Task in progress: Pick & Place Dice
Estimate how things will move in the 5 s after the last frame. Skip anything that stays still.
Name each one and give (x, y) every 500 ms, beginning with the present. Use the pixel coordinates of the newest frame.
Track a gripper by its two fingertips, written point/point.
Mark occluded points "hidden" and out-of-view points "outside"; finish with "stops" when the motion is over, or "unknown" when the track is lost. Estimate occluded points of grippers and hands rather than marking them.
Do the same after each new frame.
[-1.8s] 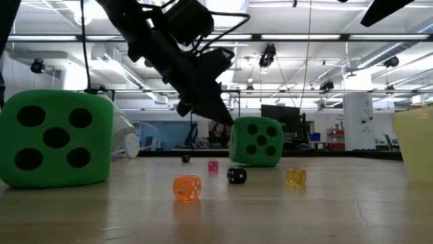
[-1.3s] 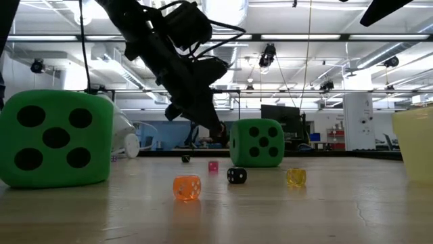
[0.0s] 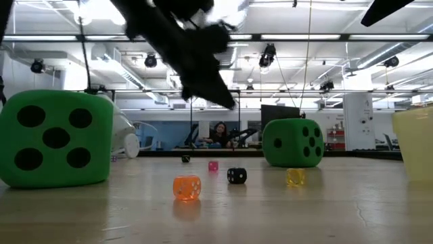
large green foam die: (293, 143) (293, 143) (293, 143) (293, 143) (293, 143) (293, 143) (290, 143) (288, 141) (287, 142) (285, 142) (279, 121)
robot's left gripper: (232, 104)/(232, 103) (163, 21)/(162, 20) (150, 15)/(149, 15) (149, 17)/(148, 17) stops
robot's right gripper: outside/(364, 24) (296, 42)/(328, 50) (273, 68)/(301, 73) (277, 102)/(303, 101) (277, 119)/(302, 119) (278, 123)/(302, 121) (276, 134)/(300, 134) (276, 137)/(301, 137) (275, 140)/(300, 140) (276, 141)/(298, 141) (271, 113)/(291, 117)

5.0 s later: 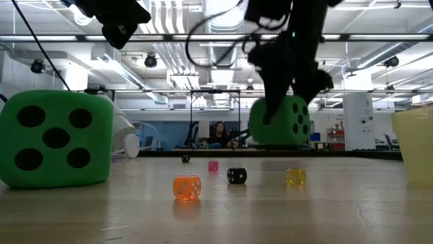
large green foam die: (279, 121) (315, 45) (391, 20) hidden hidden hidden hidden hidden hidden hidden hidden
robot's left gripper: (148, 19)/(148, 19) (148, 19)/(148, 19) (148, 19)/(148, 19) (148, 19)/(148, 19) (148, 19)/(148, 19) (148, 20)/(147, 19) (148, 20)/(147, 19) (126, 0)/outside outside stops
robot's right gripper: (271, 113)/(291, 117) (316, 30)/(332, 53) outside outside outside outside outside outside outside outside outside

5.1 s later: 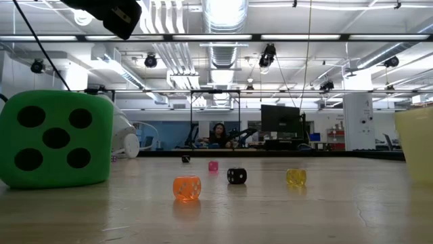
large green foam die: (55, 139) (55, 139) (55, 139) (55, 139) (55, 139) (55, 139) (55, 139) (55, 139) (55, 139) (55, 139) (65, 139)
robot's left gripper: outside outside outside outside outside outside outside (116, 3)/(116, 2) (55, 26)/(54, 25) outside (10, 166)/(9, 166)
robot's right gripper: outside outside outside outside outside outside/(387, 33) outside/(358, 18) outside outside/(342, 1) outside/(337, 8) outside/(336, 9)

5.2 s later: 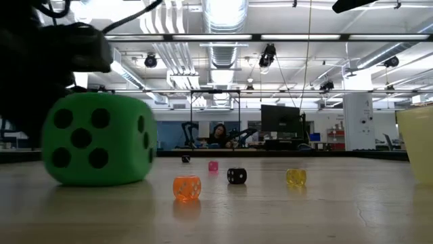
large green foam die: (99, 139) (160, 139) (167, 139) (167, 139) (190, 140) (213, 141) (220, 141) (224, 141) (228, 142) (230, 142) (231, 142)
robot's left gripper: (67, 161)/(66, 161) (127, 163)/(126, 163) (94, 124)/(94, 124) (104, 141)/(103, 141) (164, 143)/(164, 143) (185, 140)/(185, 140) (154, 103)/(154, 103) (191, 121)/(191, 121) (224, 148)/(224, 148) (226, 134)/(226, 134) (176, 10)/(176, 10)
robot's right gripper: outside/(334, 10) outside/(331, 13) outside/(331, 14) outside/(331, 14) outside/(331, 14) outside/(328, 19) outside/(328, 19) outside/(328, 19) outside/(328, 19) outside/(327, 20) (270, 34)/(292, 60)

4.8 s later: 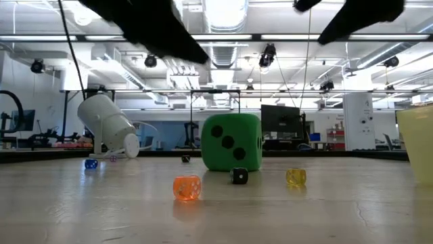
robot's left gripper: (205, 59)/(205, 59) outside outside outside outside outside outside outside stops
robot's right gripper: (297, 15)/(317, 45) (235, 47)/(254, 72) (224, 72)/(236, 91) (221, 92)/(234, 105) (224, 100)/(236, 112) (222, 113)/(235, 121) (225, 117)/(236, 125) (231, 107)/(238, 116) (234, 112)/(236, 118) (238, 130)/(239, 131) (236, 130)/(238, 132)

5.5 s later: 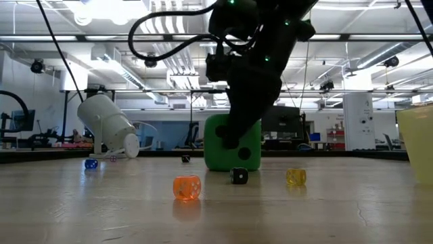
large green foam die: (232, 142) (235, 108) (272, 73) (368, 48) (430, 42) hidden hidden hidden hidden hidden hidden
robot's right gripper: (227, 147)/(231, 145) (222, 137)/(226, 138) (263, 67)/(263, 83) (382, 39)/(366, 65) outside outside outside outside outside stops

